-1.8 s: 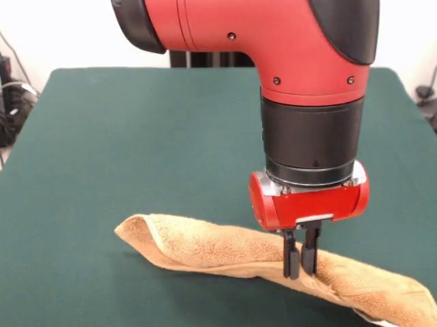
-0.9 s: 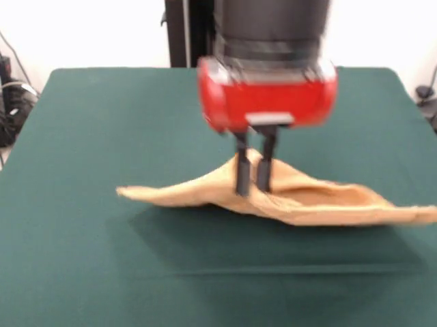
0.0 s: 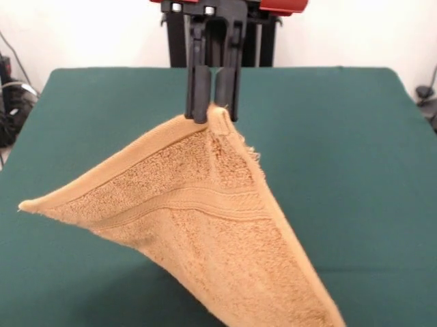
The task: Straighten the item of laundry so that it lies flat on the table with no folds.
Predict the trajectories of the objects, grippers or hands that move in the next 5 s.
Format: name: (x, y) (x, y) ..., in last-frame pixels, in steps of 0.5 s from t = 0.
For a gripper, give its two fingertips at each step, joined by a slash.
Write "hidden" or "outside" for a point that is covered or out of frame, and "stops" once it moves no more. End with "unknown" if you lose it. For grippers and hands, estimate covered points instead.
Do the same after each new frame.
orange towel: (205, 235) (202, 246) (201, 249) (199, 248) (195, 248) (187, 248) (194, 256) (208, 281) (212, 299) (220, 304) (233, 300)
gripper: (218, 118)/(218, 118) (219, 135)/(219, 135) (217, 134)/(217, 134) (213, 133)/(213, 133) (204, 133)/(204, 133) (182, 136)/(182, 136) (205, 138)/(205, 138) (243, 161)/(243, 161) (234, 197)/(234, 197) (240, 212)/(240, 212) (263, 206)/(263, 206)

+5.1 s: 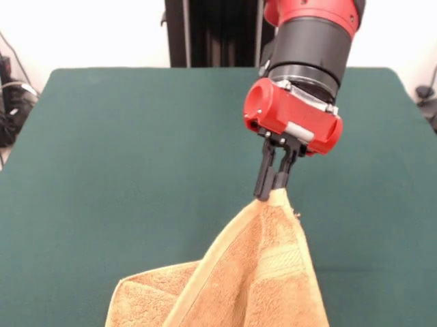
orange towel: (236, 298) (242, 285) (244, 262) (251, 226) (254, 198) (260, 182) (269, 172) (277, 163) (286, 152) (296, 140) (304, 131)
gripper: (268, 203)/(268, 203) (272, 179)/(272, 179) (256, 147)/(256, 147) (272, 105)/(272, 105) (269, 77)/(269, 77) (273, 65)/(273, 65) (290, 57)/(290, 57) (295, 54)/(295, 54) (301, 46)/(301, 46) (315, 40)/(315, 40) (328, 33)/(328, 33)

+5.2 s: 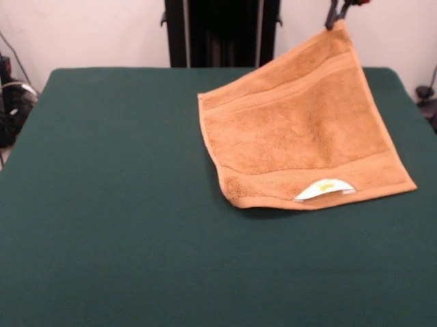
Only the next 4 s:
orange towel: (307, 127) (313, 123) (318, 117) (311, 129) stops
gripper: (332, 32)/(332, 32) (341, 28)/(341, 28) (350, 24)/(350, 24) (360, 27)/(343, 20) (361, 21)/(343, 14) outside outside outside outside

